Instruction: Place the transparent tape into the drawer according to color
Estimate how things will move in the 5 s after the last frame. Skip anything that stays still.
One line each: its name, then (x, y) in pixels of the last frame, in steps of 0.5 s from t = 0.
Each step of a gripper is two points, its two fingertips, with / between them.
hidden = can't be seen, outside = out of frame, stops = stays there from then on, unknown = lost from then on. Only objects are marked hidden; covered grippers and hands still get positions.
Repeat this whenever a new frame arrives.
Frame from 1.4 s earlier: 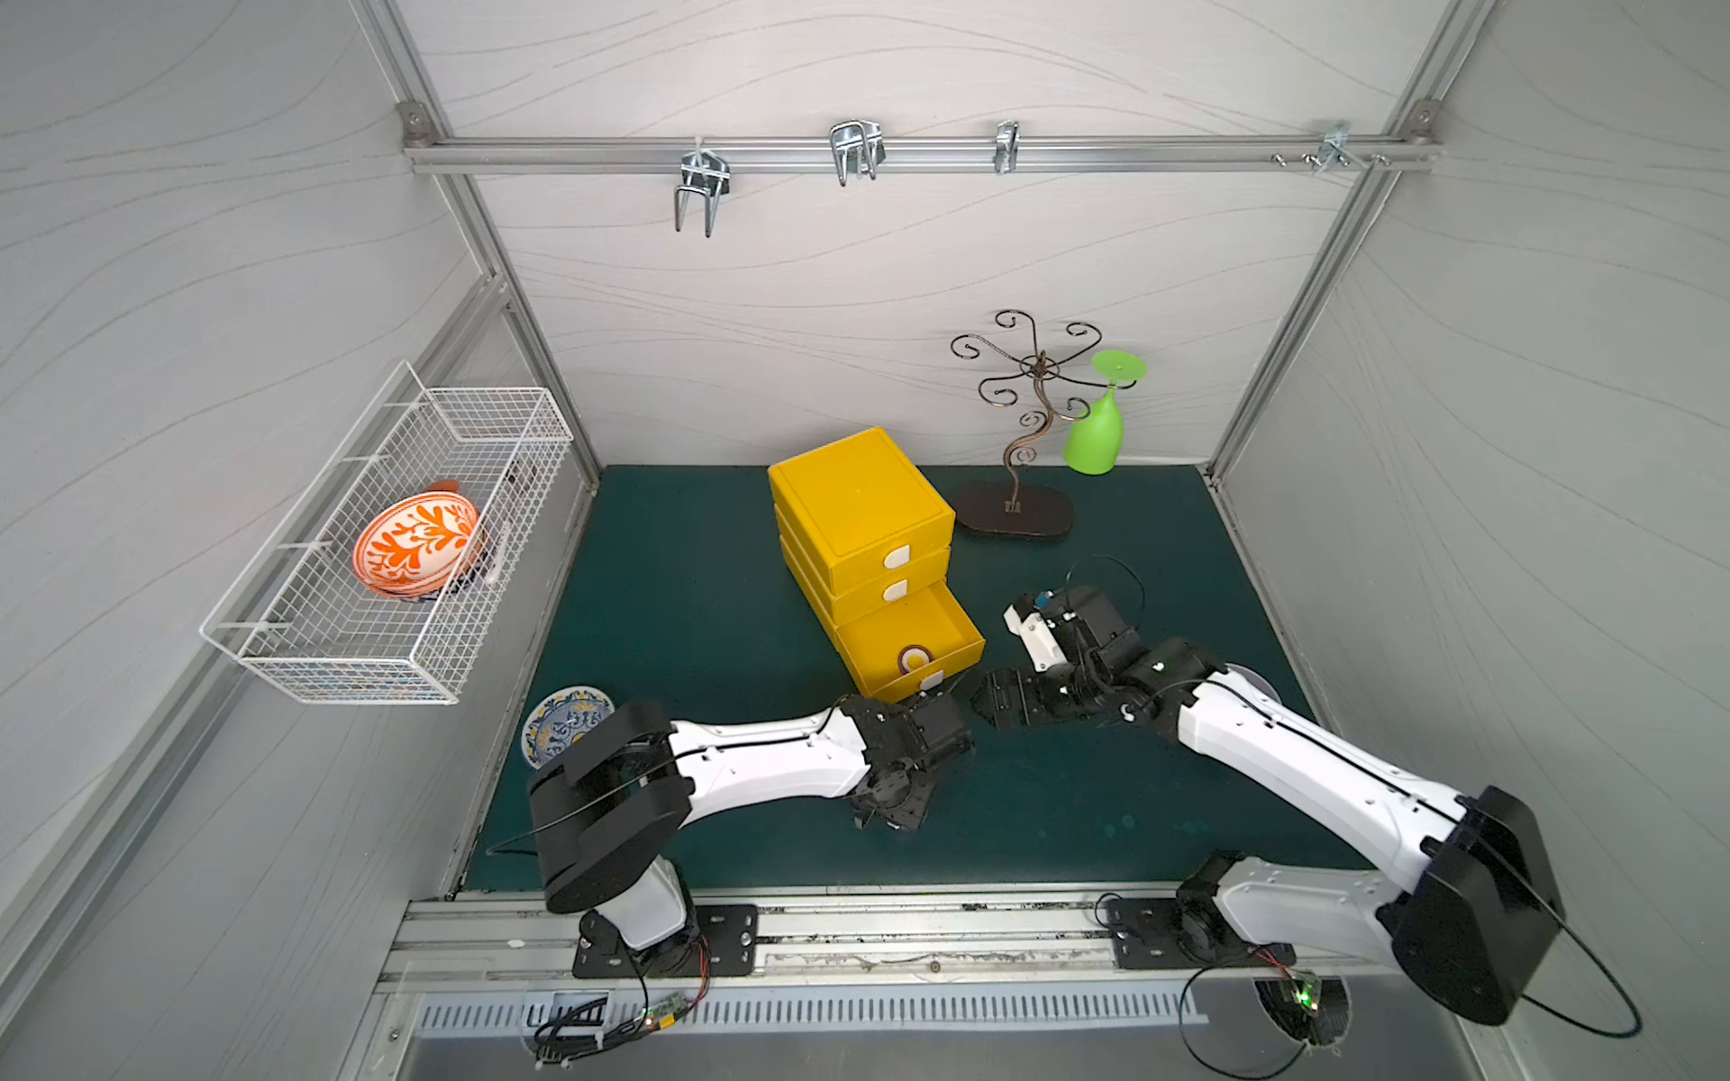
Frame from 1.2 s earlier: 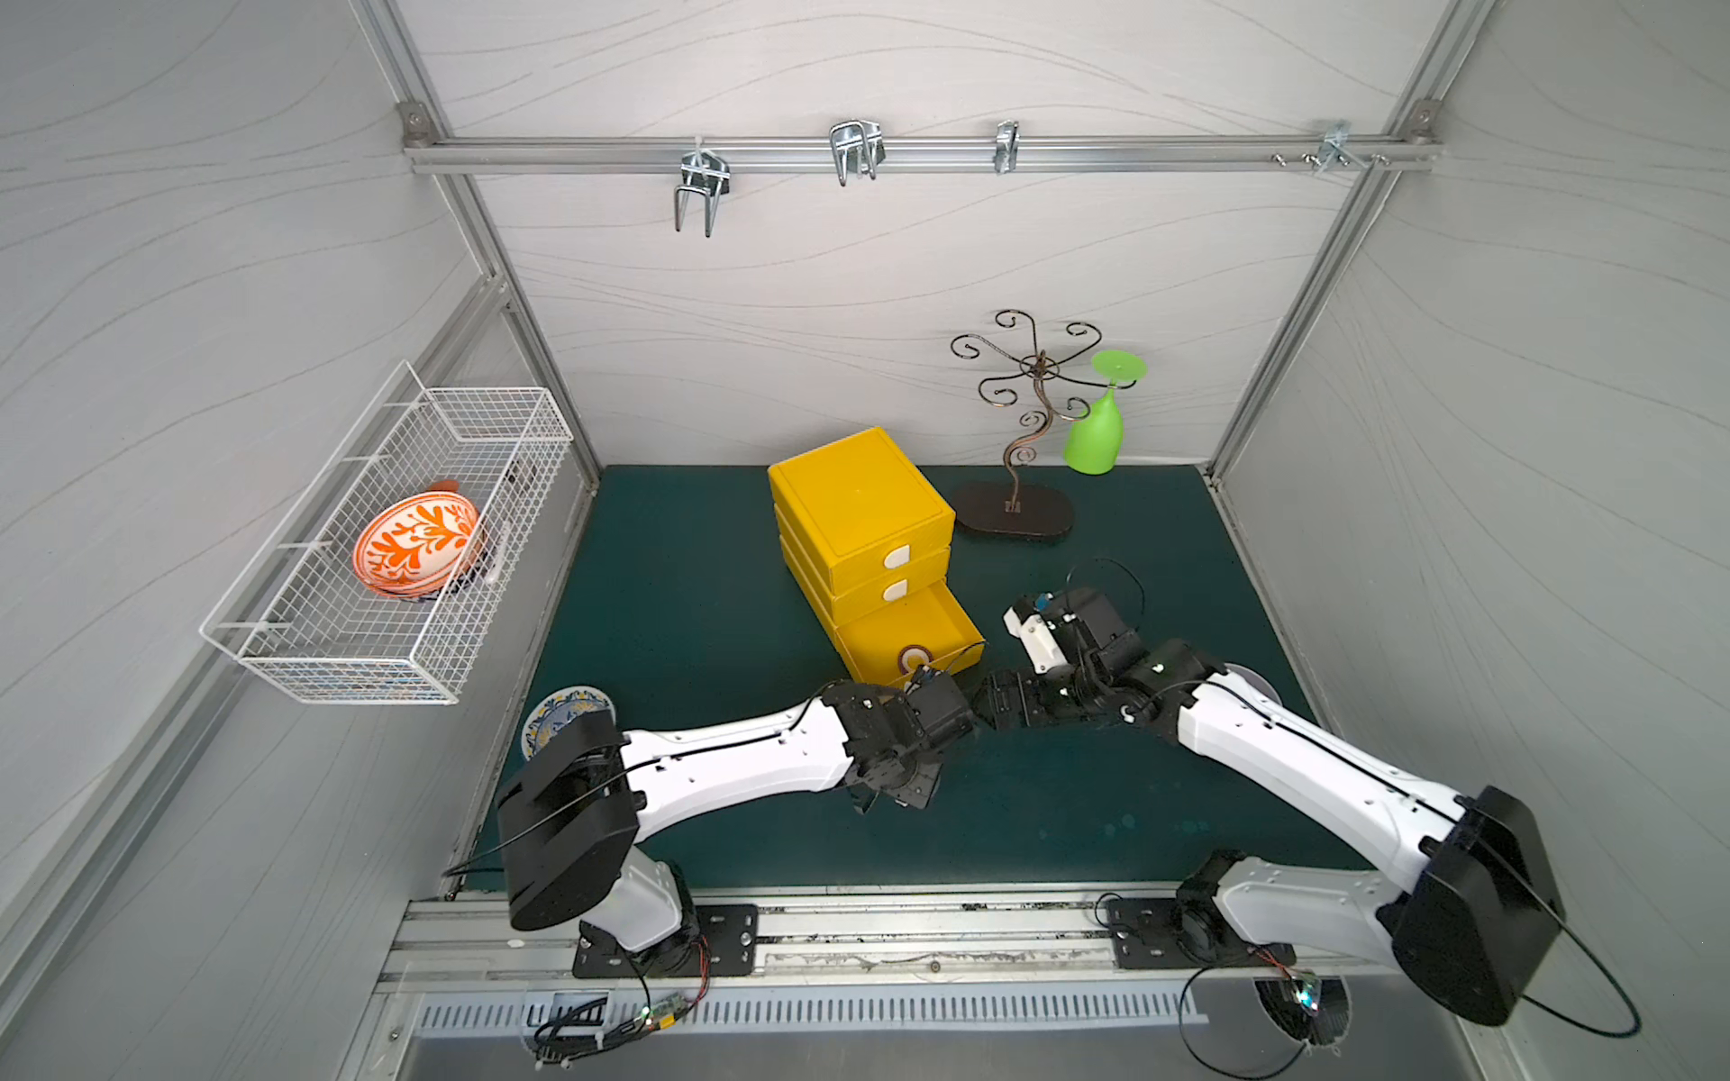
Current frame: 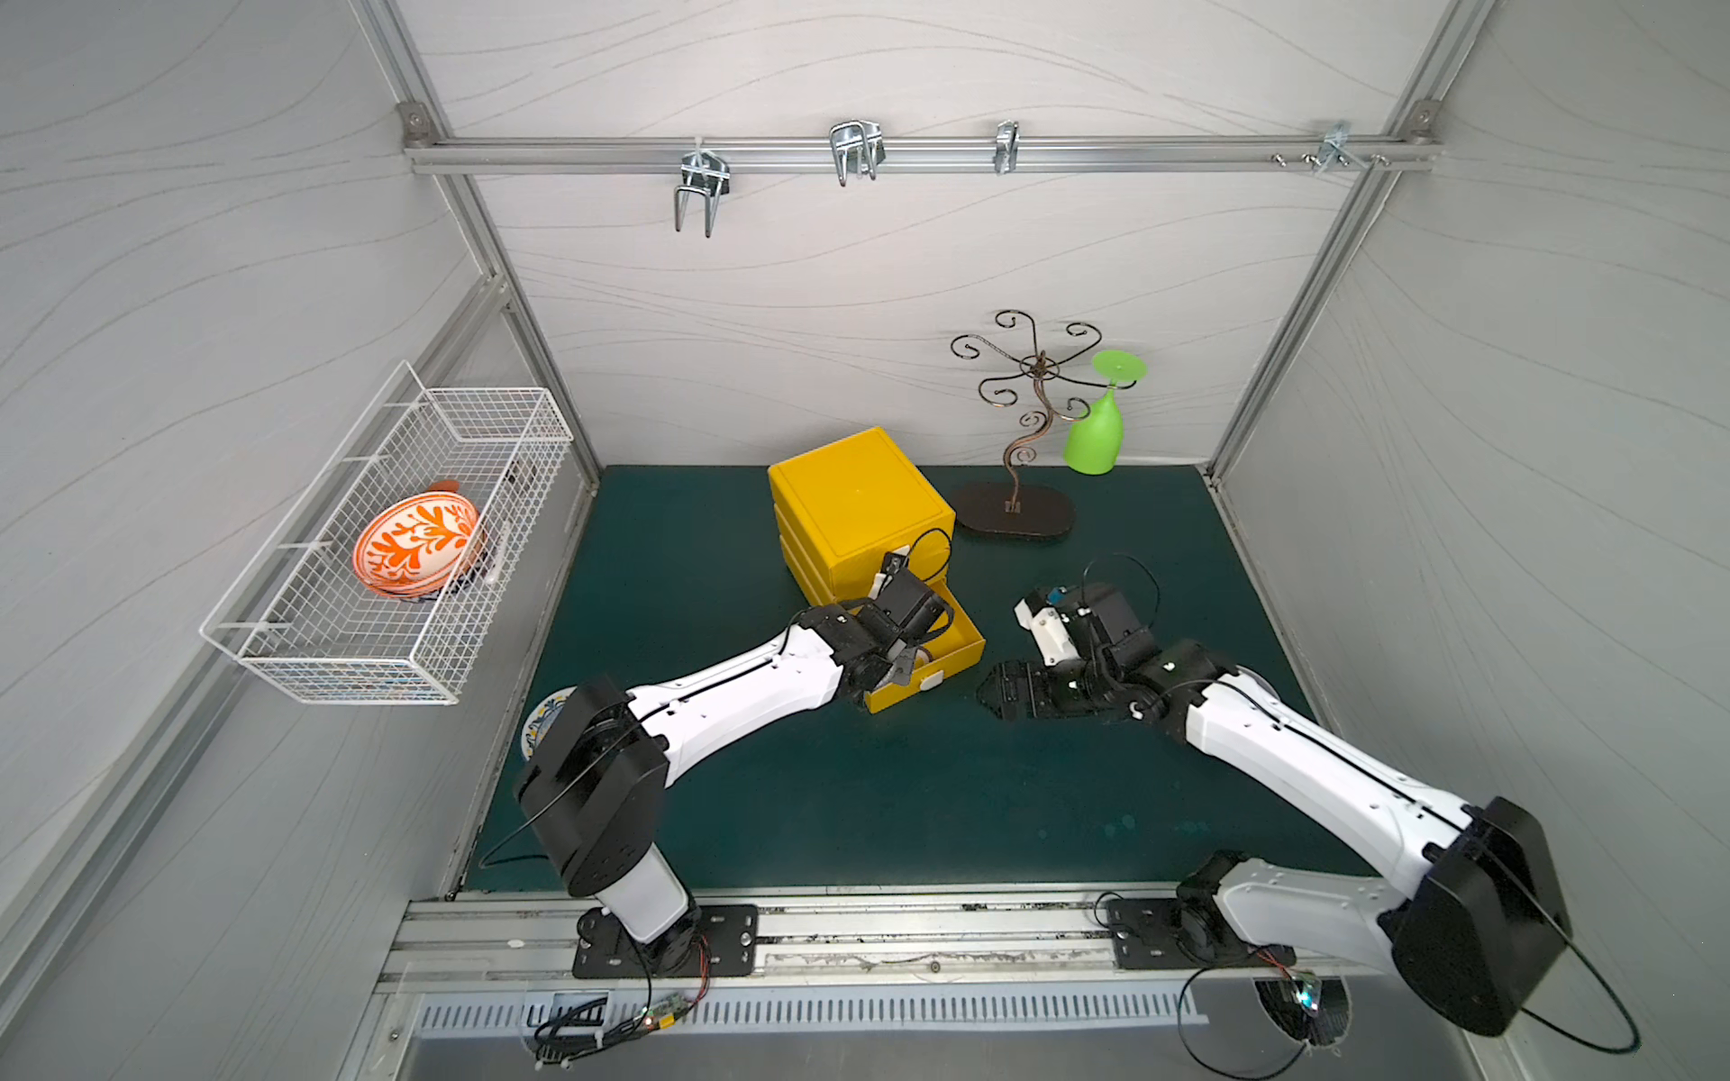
transparent tape roll with reddish rim: hidden hidden (916, 657) (916, 657) (916, 657) (916, 657) (916, 657) (916, 657) (913, 653) (906, 642) (898, 625)
yellow drawer with white handle: (903, 643) (903, 643) (903, 643) (903, 643) (903, 643) (903, 643) (903, 643) (903, 643) (900, 638) (893, 625) (885, 611)
left gripper: (884, 676)/(905, 681) (876, 677)/(894, 682) (866, 669)/(881, 677) (855, 595)/(861, 624) (847, 535)/(849, 574) (844, 523)/(847, 560) stops
right gripper: (981, 678)/(984, 711) (976, 680)/(980, 712) (970, 681)/(975, 714) (965, 685)/(972, 717) (953, 686)/(962, 719) (939, 693)/(952, 726) (930, 710)/(944, 741) (926, 706)/(939, 737) (918, 686)/(931, 718) (906, 667)/(919, 699) (895, 651)/(909, 684)

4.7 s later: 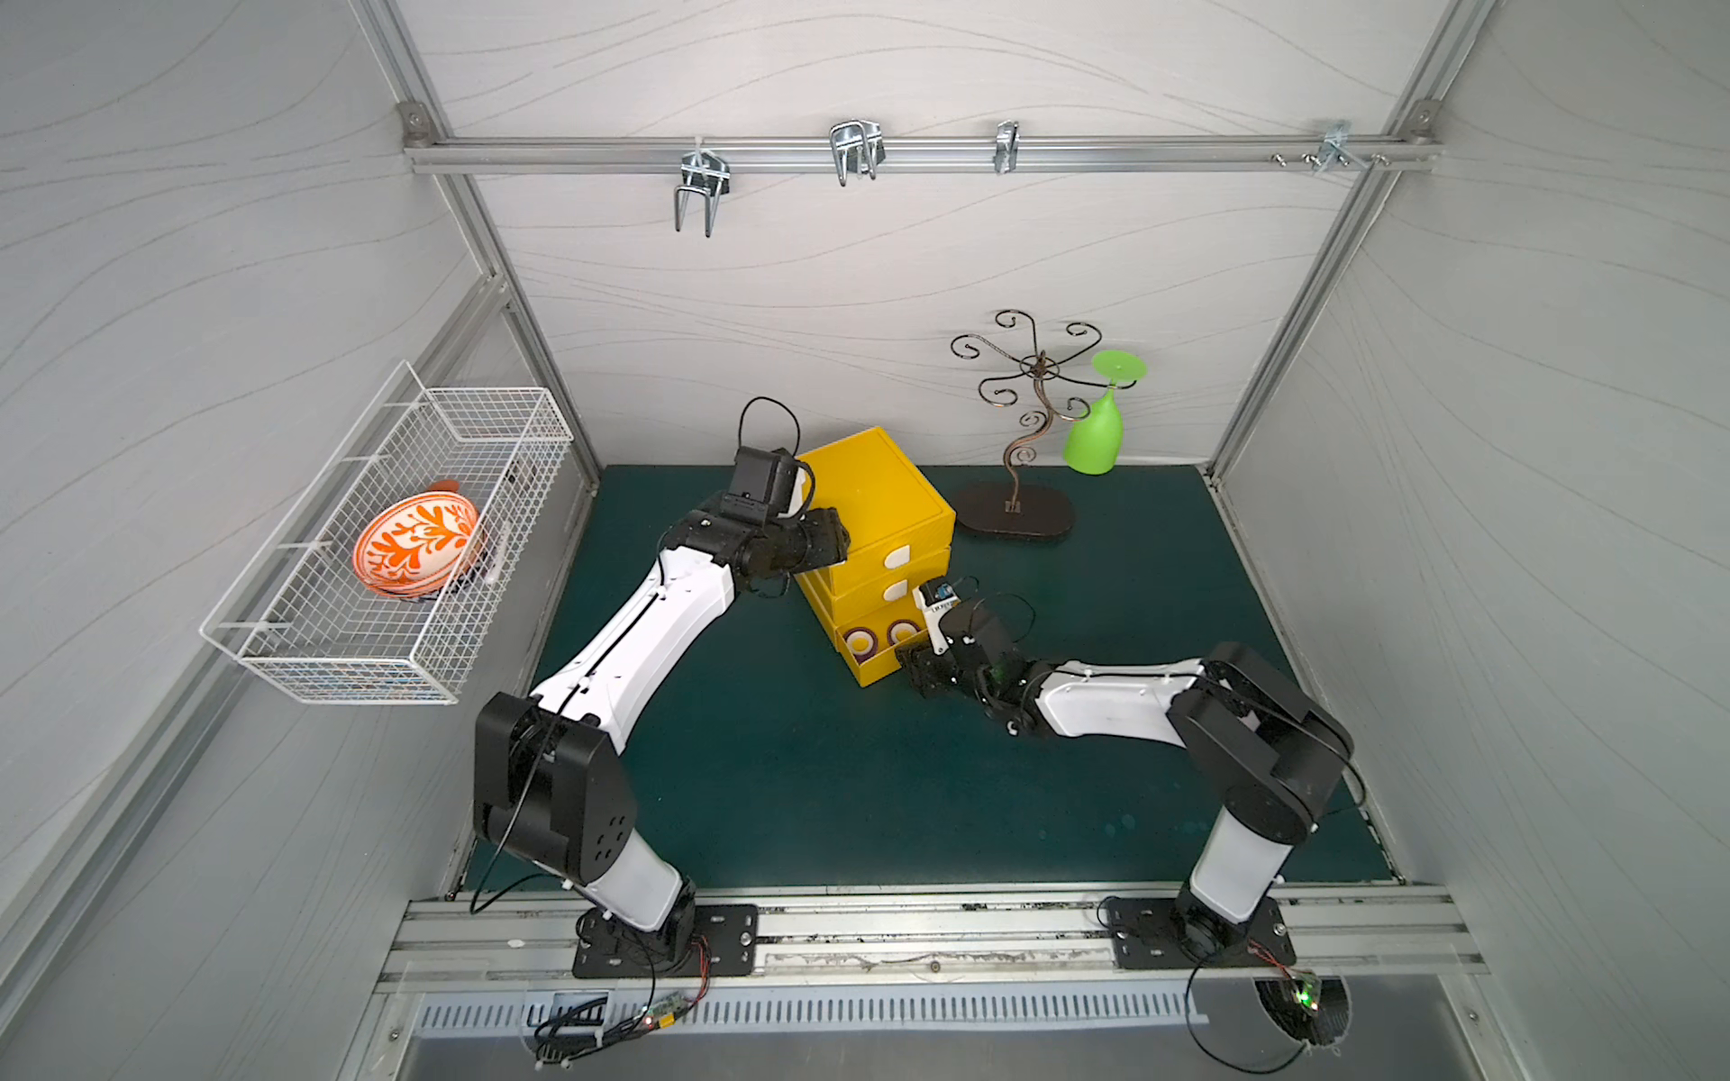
yellow drawer with white handle: (889, 619) (881, 605) (870, 592) stops
left gripper: (843, 522)/(846, 559) (843, 522)/(846, 559) (841, 519)/(846, 557) (840, 518)/(845, 556) (838, 516)/(843, 554) (835, 535)/(839, 574) (801, 575)/(801, 615) (769, 611)/(769, 651) (761, 633)/(761, 671) stops
right gripper: (900, 659)/(914, 692) (892, 646)/(905, 678) (887, 630)/(900, 662) (883, 626)/(896, 658) (878, 622)/(892, 654) (904, 640)/(916, 672) (983, 620)/(989, 653) (1085, 590)/(1084, 625) (1110, 597)/(1108, 632) (1102, 609)/(1102, 645) (1083, 628)/(1083, 666)

